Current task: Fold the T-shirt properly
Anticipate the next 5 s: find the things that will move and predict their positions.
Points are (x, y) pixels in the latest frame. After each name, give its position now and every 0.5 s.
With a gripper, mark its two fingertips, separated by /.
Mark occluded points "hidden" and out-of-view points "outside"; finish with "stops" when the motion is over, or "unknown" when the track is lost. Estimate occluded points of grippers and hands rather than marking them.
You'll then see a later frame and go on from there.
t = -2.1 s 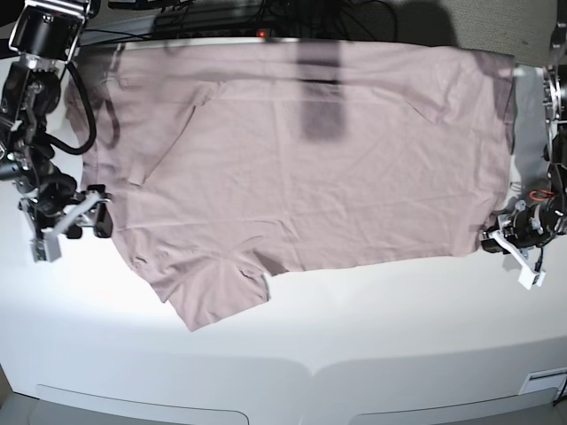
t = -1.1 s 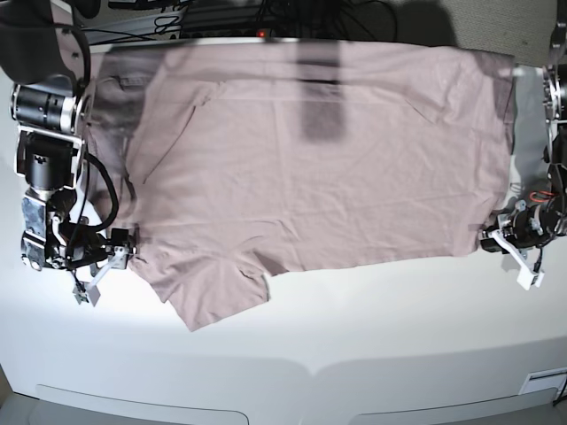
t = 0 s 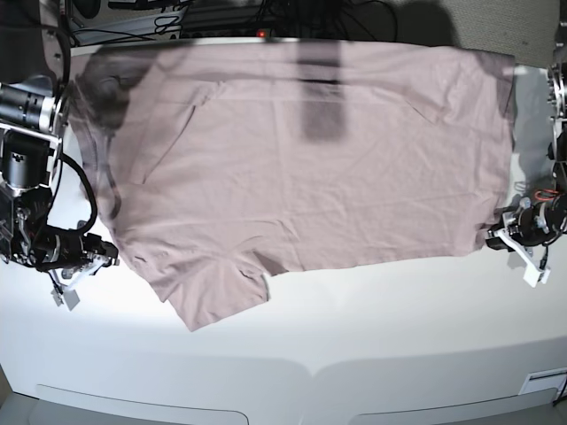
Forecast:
robot's left gripper: (484, 243)/(483, 243) (483, 253)/(482, 253) (479, 271)/(478, 271) stops
robot's right gripper: (118, 266)/(117, 266) (118, 277)/(118, 277) (114, 283)/(114, 283) (112, 282)/(95, 281) (107, 252)/(90, 252) (131, 251)/(114, 248) (118, 268)/(92, 263) (122, 268)/(95, 262) (129, 262)/(105, 252) (137, 268)/(117, 259) (132, 254)/(117, 248)

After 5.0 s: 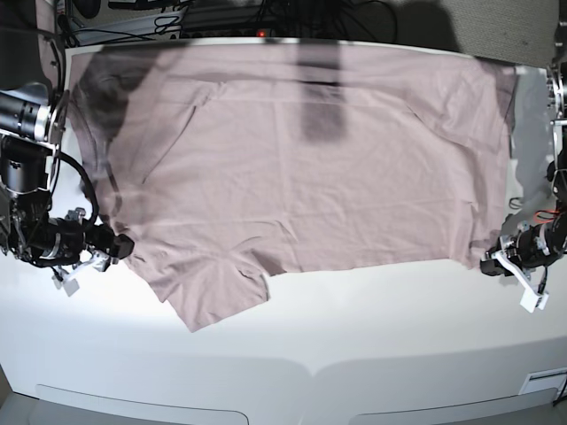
robot's left gripper: (478, 268)/(477, 268) (478, 268)/(477, 268) (478, 268)/(477, 268) (472, 269)/(472, 269) (464, 288)/(463, 288) (463, 288)/(462, 288) (457, 290)/(456, 289) (457, 290)/(456, 289) (457, 290)/(457, 290) (459, 288)/(458, 288) (460, 272)/(460, 272)
robot's right gripper: (133, 256)/(117, 251) (124, 249)/(124, 249) (115, 276)/(115, 276) (112, 288)/(91, 283) (140, 285)/(118, 284) (156, 262)/(133, 268) (153, 250)/(130, 257) (143, 252)/(142, 253) (143, 262)/(142, 262) (145, 283)/(144, 284) (132, 272)/(131, 272)

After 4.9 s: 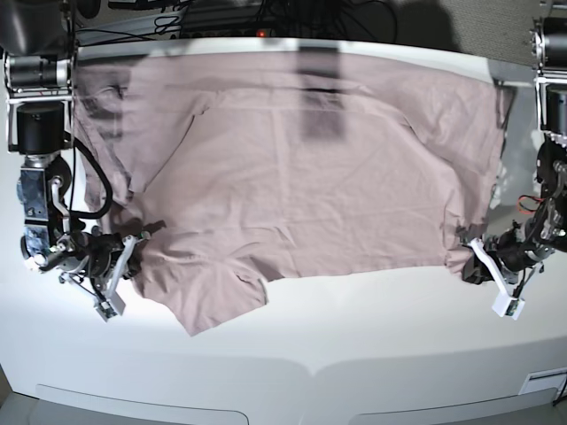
pink T-shirt: (286, 173) (288, 171) (290, 168) (290, 159) (290, 150) (289, 138) (287, 124) (286, 119) (285, 118) (284, 116) (284, 111)
robot's left gripper: (459, 273)/(458, 273) (463, 263)/(462, 262) (464, 277)/(463, 276) (495, 249)/(494, 249) (501, 230)/(500, 229) (501, 226)/(500, 226) (523, 197)/(522, 196) (517, 177)/(516, 176) (519, 160)/(518, 159) (513, 127)/(512, 127) (510, 117)/(509, 116)
robot's right gripper: (139, 274)/(138, 275) (109, 273)/(108, 274) (115, 265)/(114, 266) (121, 235)/(120, 235) (128, 220)/(127, 221) (84, 203)/(82, 204) (86, 177)/(85, 178) (93, 162)/(92, 163) (97, 149)/(95, 150) (108, 113)/(107, 114) (102, 92)/(101, 93)

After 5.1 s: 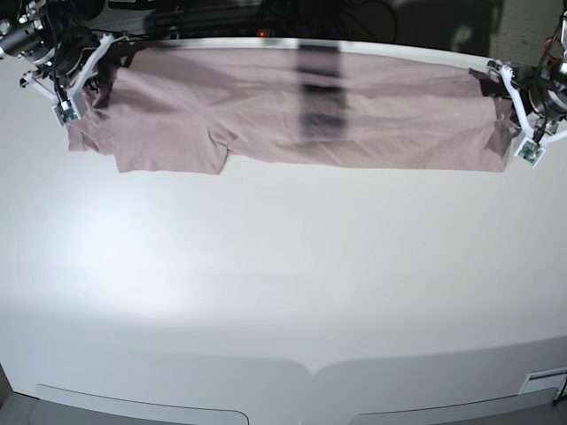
pink T-shirt: (284, 110) (286, 107) (287, 105) (288, 101) (289, 98) (291, 97) (292, 97) (292, 97) (292, 98) (292, 106) (292, 120)
robot's left gripper: (510, 117)/(509, 116) (526, 137)/(525, 136) (538, 148)/(537, 148) (536, 136)/(535, 135) (542, 128)/(541, 128) (536, 102)/(535, 101) (544, 109)/(529, 99) (525, 136)/(506, 128) (473, 120)/(454, 113) (455, 118)/(439, 114) (455, 138)/(439, 135)
robot's right gripper: (103, 89)/(101, 89) (103, 99)/(101, 99) (106, 118)/(104, 119) (91, 127)/(90, 127) (73, 117)/(72, 117) (84, 91)/(83, 91) (91, 90)/(75, 93) (91, 143)/(75, 146) (138, 127)/(121, 132) (141, 131)/(125, 135) (143, 164)/(128, 167)

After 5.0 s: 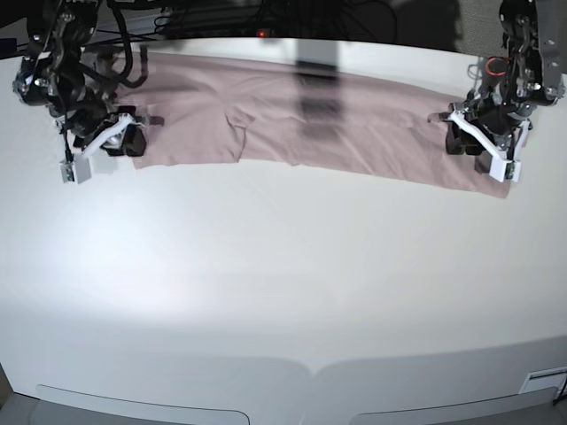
pink T-shirt: (292, 120) (293, 123) (297, 135) (302, 162) (305, 172) stops
robot's left gripper: (455, 138)/(439, 135) (455, 136)/(439, 133) (455, 137)/(439, 134) (458, 169)/(444, 168) (461, 172)/(446, 170) (487, 199)/(470, 195) (507, 191)/(473, 182) (552, 192)/(524, 190) (534, 171)/(514, 175) (501, 162)/(484, 167) (488, 161)/(487, 161)
robot's right gripper: (143, 164)/(128, 167) (150, 120)/(133, 125) (150, 149)/(135, 151) (169, 174)/(154, 178) (174, 197)/(159, 201) (165, 217)/(149, 222) (163, 244)/(146, 251) (169, 253)/(151, 262) (176, 255)/(158, 264) (176, 262)/(156, 273) (175, 262)/(156, 273)

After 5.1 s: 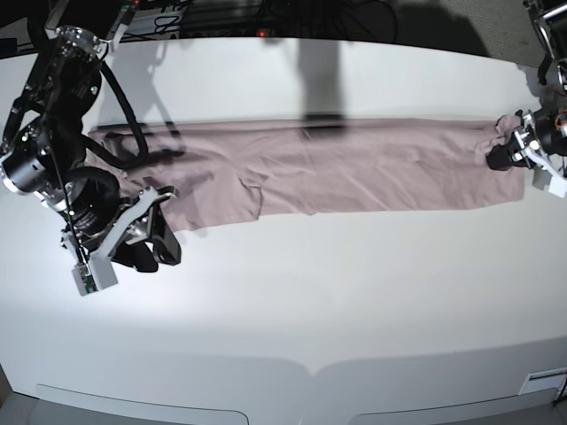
pink T-shirt: (302, 169) (282, 172) (262, 174) (244, 176) (236, 175) (236, 174) (236, 174) (236, 174) (237, 174) (243, 177) (246, 180)
robot's left gripper: (487, 161)/(486, 162) (469, 193)/(468, 193) (386, 209)/(385, 209) (320, 199)/(319, 199) (297, 194)/(283, 190) (286, 216)/(273, 207) (255, 211)/(243, 194) (288, 203)/(276, 187) (313, 159)/(300, 145) (306, 159)/(293, 145) (316, 169)/(303, 155)
robot's right gripper: (176, 262)/(156, 273) (175, 262)/(156, 273) (174, 262)/(154, 273) (174, 263)/(154, 273) (174, 263)/(154, 273) (142, 270)/(121, 278) (62, 227)/(36, 226) (87, 181)/(69, 176) (123, 183)/(103, 182) (123, 189)/(122, 189) (152, 230)/(151, 230)

